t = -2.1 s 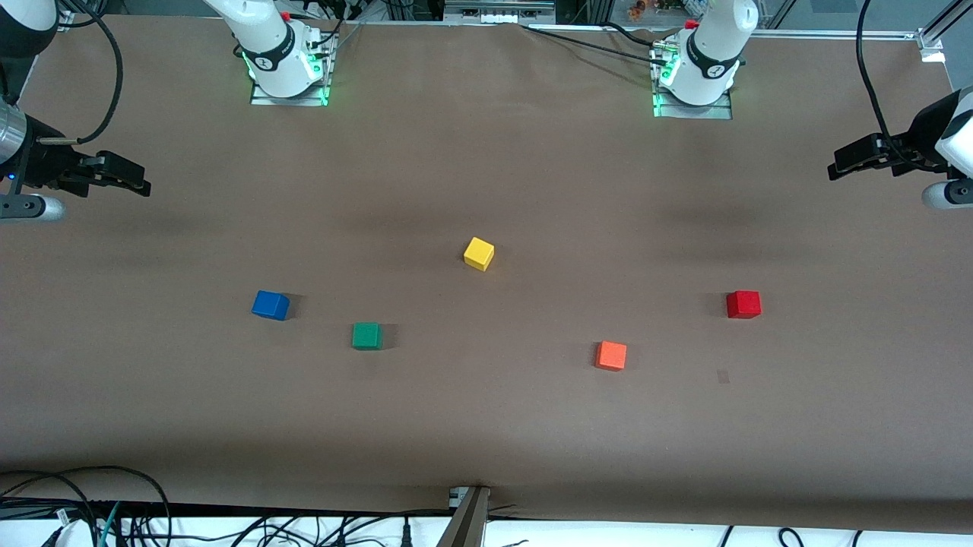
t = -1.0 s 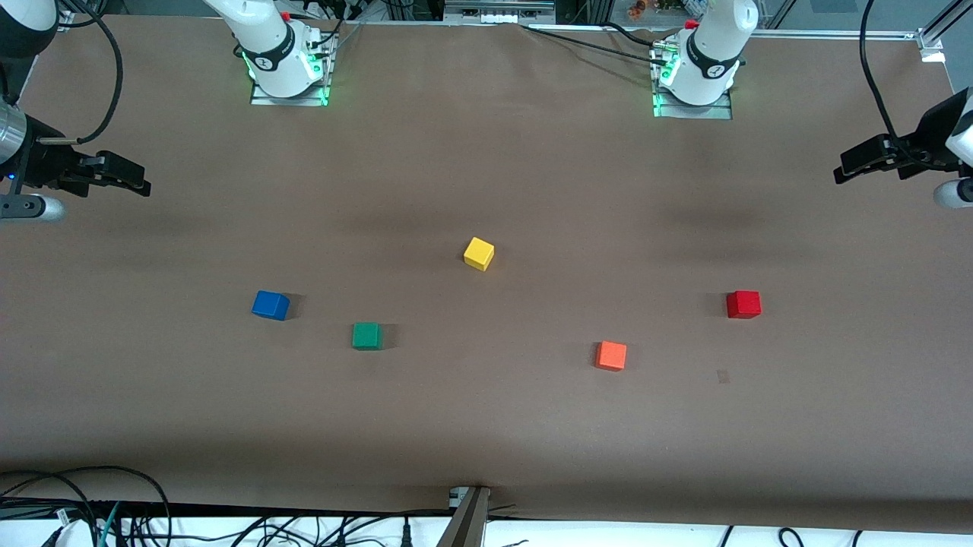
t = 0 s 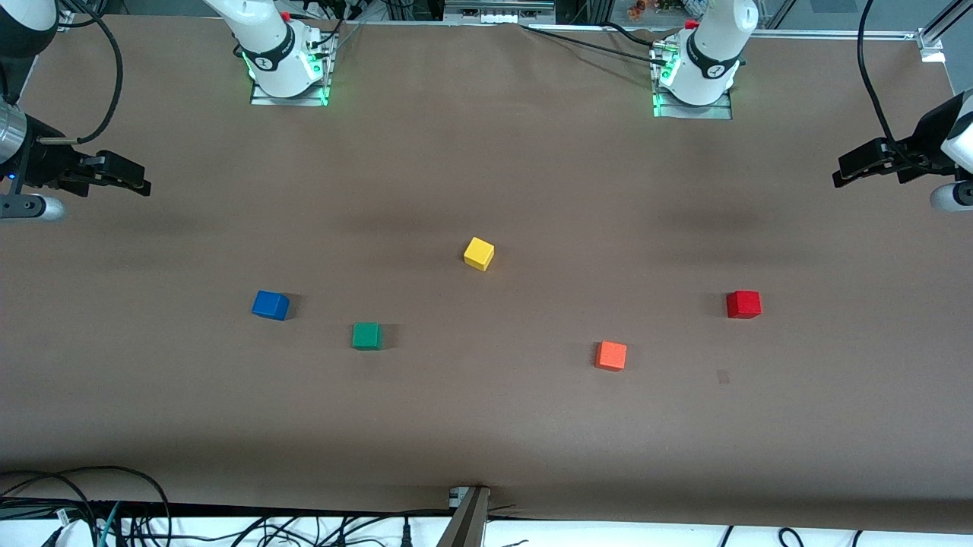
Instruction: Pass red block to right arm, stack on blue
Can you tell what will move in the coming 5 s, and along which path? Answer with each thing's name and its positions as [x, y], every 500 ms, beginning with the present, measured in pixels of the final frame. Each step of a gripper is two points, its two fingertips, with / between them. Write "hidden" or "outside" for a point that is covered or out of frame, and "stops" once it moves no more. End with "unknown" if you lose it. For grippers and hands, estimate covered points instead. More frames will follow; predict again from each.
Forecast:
red block: [743, 304] [743, 304] [743, 304] [743, 304] [743, 304] [743, 304] [743, 304] [743, 304] [743, 304] [753, 308] [760, 315]
robot's left gripper: [836, 180]/[896, 177] [832, 185]/[892, 181] [833, 190]/[893, 187] [835, 192]/[895, 189] [830, 203]/[887, 198] [793, 253]/[841, 247] [746, 286]/[787, 280] [728, 298]/[766, 296] [726, 300]/[759, 300] [739, 302]/[761, 303] [748, 306]/[771, 313]
robot's right gripper: [89, 191]/[146, 190] [89, 191]/[146, 190] [90, 191]/[146, 190] [90, 191]/[146, 190] [90, 190]/[146, 190] [89, 190]/[146, 190] [89, 190]/[146, 190] [89, 190]/[145, 190] [89, 190]/[146, 190] [92, 188]/[148, 187] [122, 173]/[173, 170]

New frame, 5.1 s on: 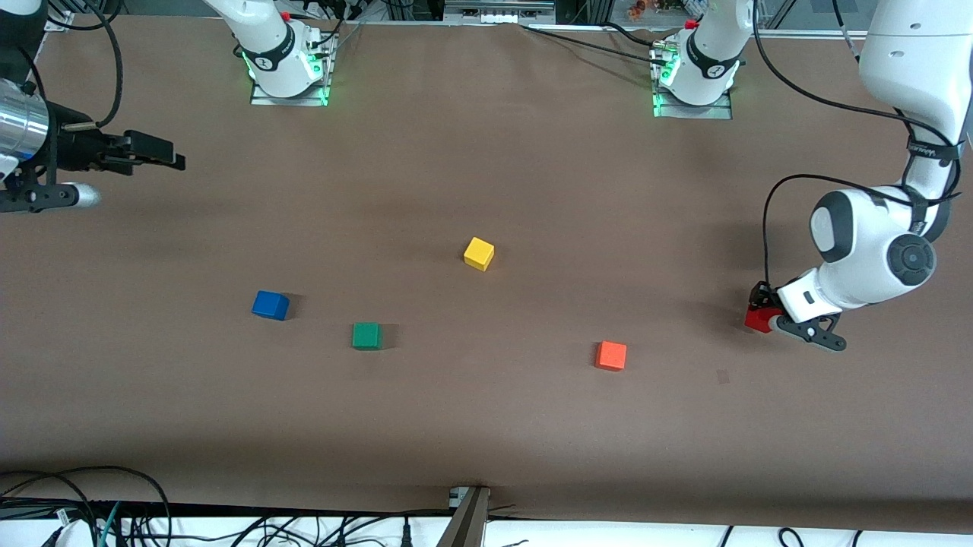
red block: [762, 316] [740, 307] [655, 282] [573, 264] [513, 251] [487, 248] [477, 250] [474, 255] [474, 259] [468, 262] [447, 265]
robot's left gripper: [752, 307]/[775, 316] [737, 295]/[752, 313] [653, 266]/[657, 291] [573, 248]/[569, 278] [512, 231]/[505, 260] [489, 230]/[484, 260] [478, 232]/[473, 261] [478, 234]/[473, 264] [479, 239]/[474, 268] [504, 231]/[493, 281] [582, 241]/[573, 291]
robot's right gripper: [134, 169]/[182, 165] [214, 169]/[244, 156] [316, 217]/[335, 211] [409, 240]/[418, 240] [441, 236]/[439, 243] [460, 234]/[459, 241] [467, 235]/[464, 241] [477, 237]/[475, 242] [479, 243]/[477, 247] [474, 251]/[475, 253] [445, 259]/[457, 254]

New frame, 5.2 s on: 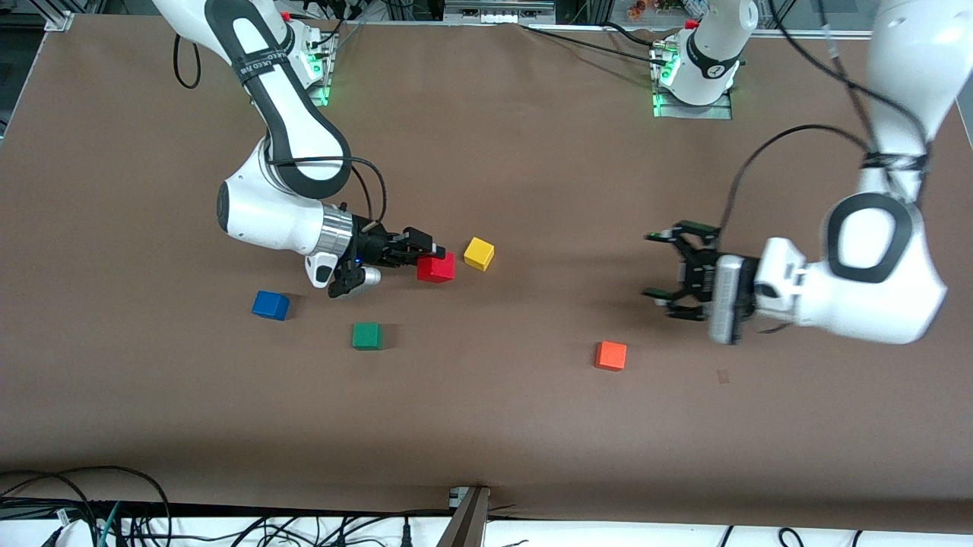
red block: [436, 266] [380, 276] [296, 287] [264, 293] [251, 296] [257, 300] stops
robot's left gripper: [649, 238]/[646, 288] [773, 225]/[796, 268] [839, 196]/[885, 232] [915, 159]/outside [889, 153]/[952, 182] [831, 150]/[896, 170] [828, 144]/[891, 151] [821, 143]/[885, 151] stops
robot's right gripper: [426, 263]/[442, 255] [369, 276]/[389, 265] [280, 287]/[303, 276] [242, 288]/[267, 281] [235, 293]/[260, 289] [243, 296]/[268, 293] [235, 295]/[275, 289] [178, 270]/[227, 263] [62, 220]/[122, 218] [53, 189]/[111, 191] [62, 181]/[120, 184]

